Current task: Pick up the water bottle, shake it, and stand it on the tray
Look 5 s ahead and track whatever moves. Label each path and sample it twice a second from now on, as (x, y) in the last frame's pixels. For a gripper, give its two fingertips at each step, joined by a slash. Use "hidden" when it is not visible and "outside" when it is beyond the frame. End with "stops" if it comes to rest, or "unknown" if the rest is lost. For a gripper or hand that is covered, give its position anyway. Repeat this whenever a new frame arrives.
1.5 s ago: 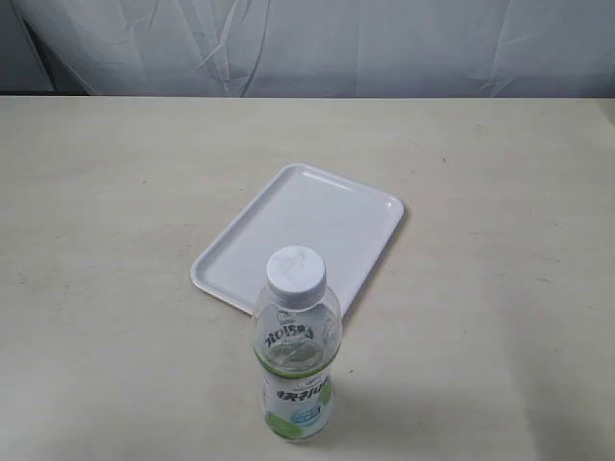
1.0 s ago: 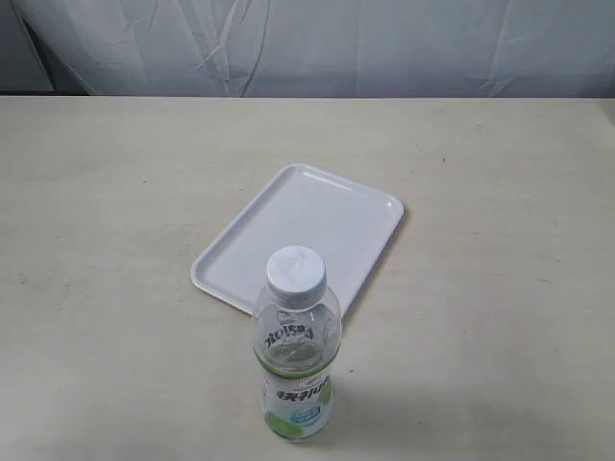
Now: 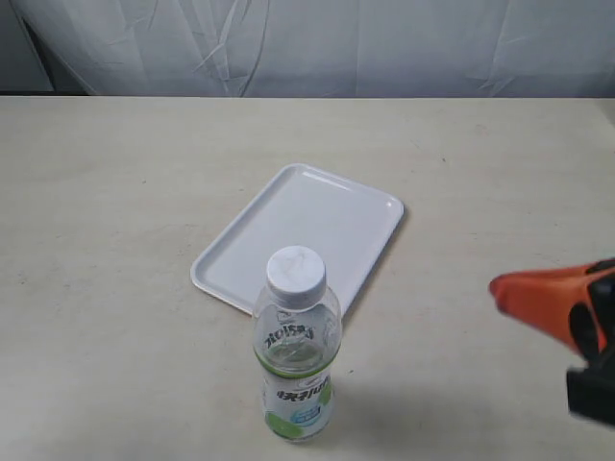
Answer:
robot's right gripper: (493, 301)/(493, 301) (519, 102)/(519, 102) (305, 79)/(305, 79) (250, 310)/(250, 310) (269, 422)/(269, 422) (300, 394)/(300, 394) (514, 71)/(514, 71) outside outside outside (539, 200)/(539, 200)

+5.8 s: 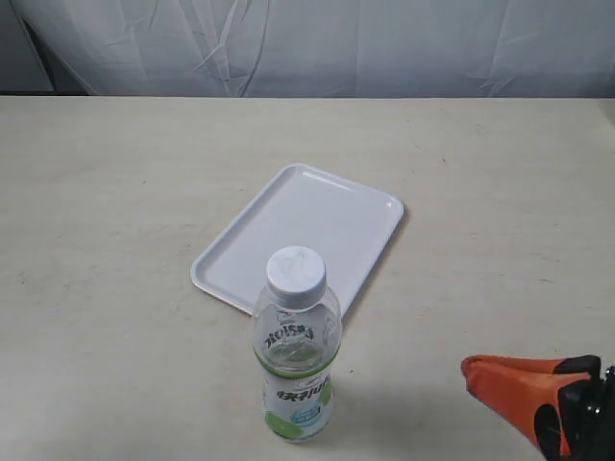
clear water bottle with white cap: (297, 350) (297, 350) (297, 350) (291, 346) (284, 343) (278, 340) stops
robot's right gripper: (471, 372)/(471, 372) outside/(443, 371) outside/(385, 387) (307, 445)/(354, 338) (280, 427)/(331, 331) (274, 412)/(328, 329) (269, 391)/(325, 311) (267, 389)/(327, 316) (268, 383)/(329, 313) (257, 393)/(333, 305) (233, 391)/(309, 293)

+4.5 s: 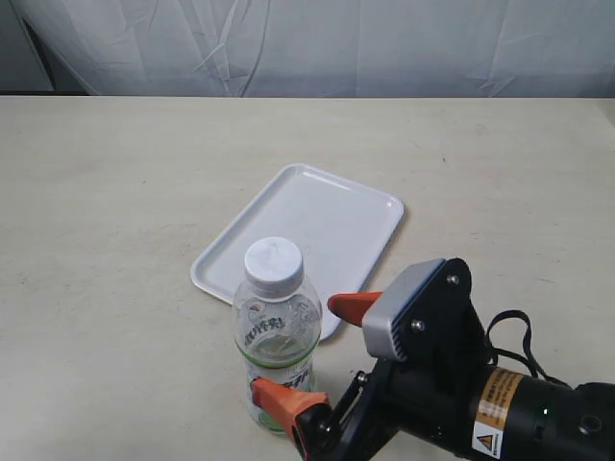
clear water bottle with white cap: (278, 340) (278, 340) (280, 337) (282, 328) (286, 265) (317, 159) (336, 164) (300, 136) (314, 119) (329, 143) (334, 162)
robot's right gripper: (257, 393)/(333, 305) (233, 391)/(309, 293) (229, 393)/(303, 300) (248, 369)/(295, 313) (290, 256)/(349, 223) (269, 176)/(331, 138) (281, 157)/(348, 126) (279, 205)/(342, 177) (273, 190)/(332, 152) (296, 126)/(366, 97) (288, 153)/(350, 129)

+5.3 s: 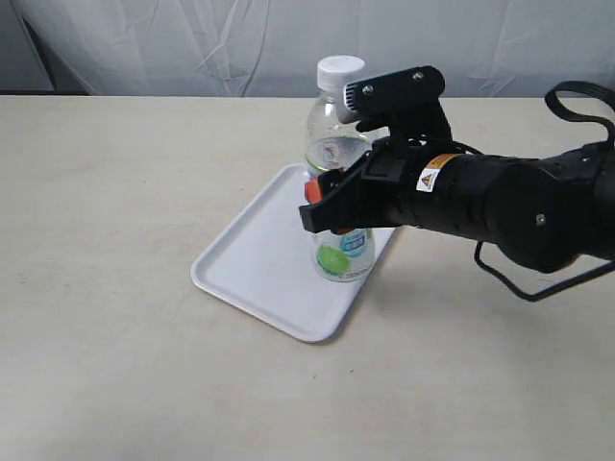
clear water bottle with white cap: (342, 172) (339, 151) (338, 147) (336, 186) (300, 172) (295, 172) (295, 185) (282, 167) (274, 166) (285, 182) (314, 170)
robot's right gripper: (311, 192)/(362, 171) (307, 165)/(358, 148) (308, 165)/(358, 147) (313, 210)/(357, 184) (272, 200)/(313, 171) (269, 206)/(301, 171) (277, 220)/(305, 187) (272, 190)/(300, 158) (239, 190)/(262, 157) (261, 213)/(287, 179) (294, 201)/(328, 164)

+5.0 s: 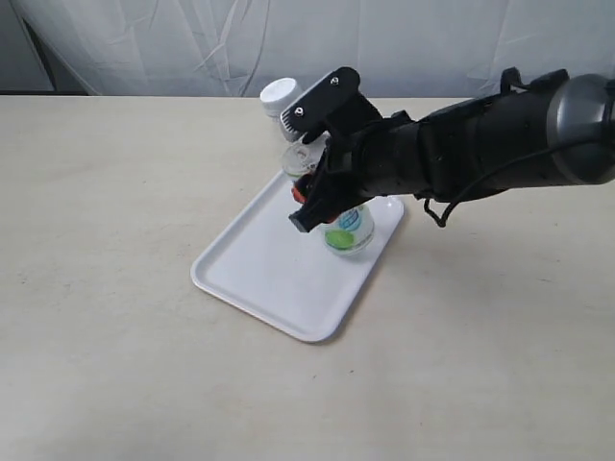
clear water bottle with white cap: (316, 169) (291, 136) (280, 164) (277, 175) (282, 178) (287, 182) stops
robot's right gripper: (296, 198)/(331, 161) (264, 156)/(312, 133) (257, 196)/(297, 165) (251, 191)/(294, 166) (254, 196)/(299, 170) (265, 204)/(310, 179) (266, 233)/(334, 193) (413, 238)/(437, 232) (456, 253)/(459, 252) outside outside

